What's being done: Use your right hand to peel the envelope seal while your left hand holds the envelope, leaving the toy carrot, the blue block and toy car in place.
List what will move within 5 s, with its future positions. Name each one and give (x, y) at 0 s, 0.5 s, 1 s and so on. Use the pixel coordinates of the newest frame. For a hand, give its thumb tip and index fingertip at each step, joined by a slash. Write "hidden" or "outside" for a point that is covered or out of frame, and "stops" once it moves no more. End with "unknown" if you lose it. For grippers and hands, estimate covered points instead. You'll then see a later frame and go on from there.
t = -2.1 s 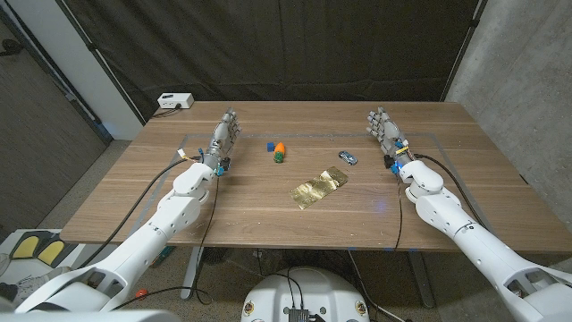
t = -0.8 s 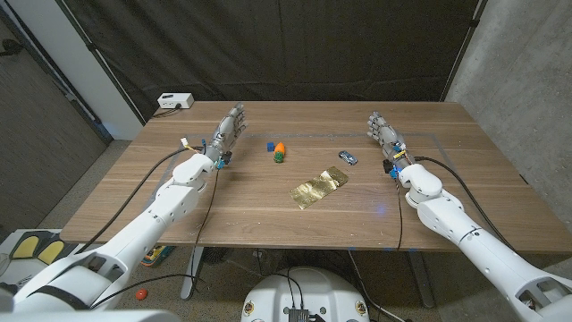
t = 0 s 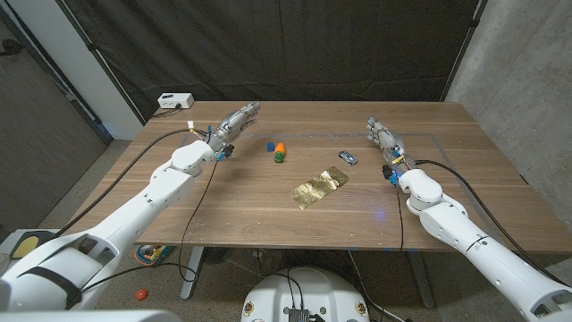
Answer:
left robot hand: (252, 109)/(259, 102) (268, 108)/(275, 100) (285, 110)/(291, 100) (301, 114)/(307, 100) (308, 122)/(319, 110) (312, 132)/(327, 123) (316, 141)/(335, 136) (316, 148)/(337, 143) (316, 154)/(337, 151) (318, 161)/(339, 158) (319, 167)/(340, 164)

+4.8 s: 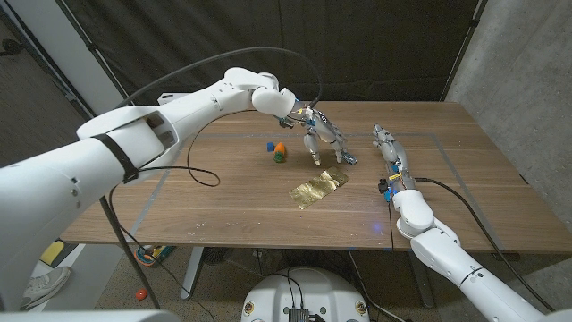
gold foil envelope: (319, 187) (319, 187) (319, 187) (319, 187) (318, 187) (318, 186) (317, 183) (317, 169) (317, 159) (316, 158) (329, 144)
left robot hand: (318, 165)/(340, 162) (320, 170)/(341, 167) (322, 173)/(343, 171) (323, 176)/(344, 175) (324, 179)/(343, 178) (326, 179)/(341, 179) (328, 176)/(339, 177) (324, 171)/(331, 173) (323, 163)/(328, 166) (326, 152)/(332, 156) (331, 135)/(338, 137)

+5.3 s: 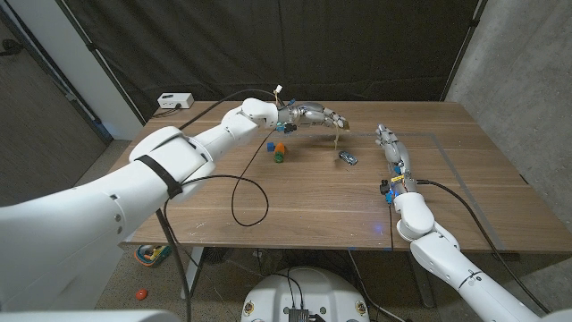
gold foil envelope: (338, 135) (336, 127) (335, 120) (339, 113) (349, 110) (356, 110) stops
left robot hand: (334, 124)/(342, 126) (333, 113)/(341, 114) (328, 104)/(337, 104) (327, 98)/(337, 97) (334, 97)/(344, 94) (339, 98)/(348, 95) (338, 101)/(348, 97) stops
right robot hand: (379, 132)/(381, 125) (380, 130)/(381, 123) (379, 128)/(383, 122) (376, 126)/(382, 123) (372, 127)/(381, 124) stops

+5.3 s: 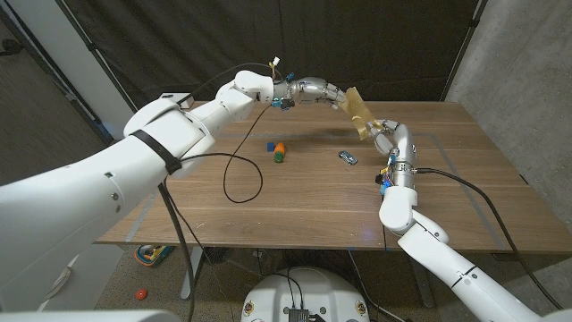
left robot hand: (341, 103)/(348, 98) (343, 104)/(350, 99) (345, 105)/(352, 99) (347, 106)/(354, 99) (342, 102)/(347, 96) (341, 101)/(345, 96) (345, 101)/(349, 96) (351, 102)/(355, 96) (354, 103)/(358, 97) stops
right robot hand: (369, 124)/(374, 122) (369, 123)/(375, 121) (369, 122)/(376, 120) (368, 121)/(377, 120) (381, 118)/(391, 110) (384, 117)/(389, 111) (375, 116)/(379, 115) (364, 114)/(369, 116) (356, 114)/(363, 116) stops

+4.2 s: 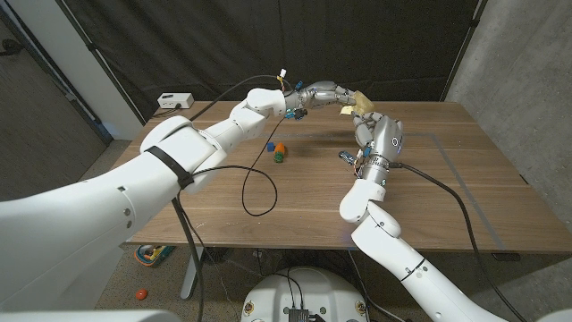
right robot hand: (354, 114)/(361, 116) (357, 113)/(364, 116) (360, 112)/(366, 116) (363, 112)/(369, 116) (366, 116)/(371, 117) (367, 116)/(372, 118) (367, 115)/(372, 117) (368, 116)/(372, 117) (369, 118)/(374, 118) (372, 118)/(377, 120) (377, 119)/(382, 122)

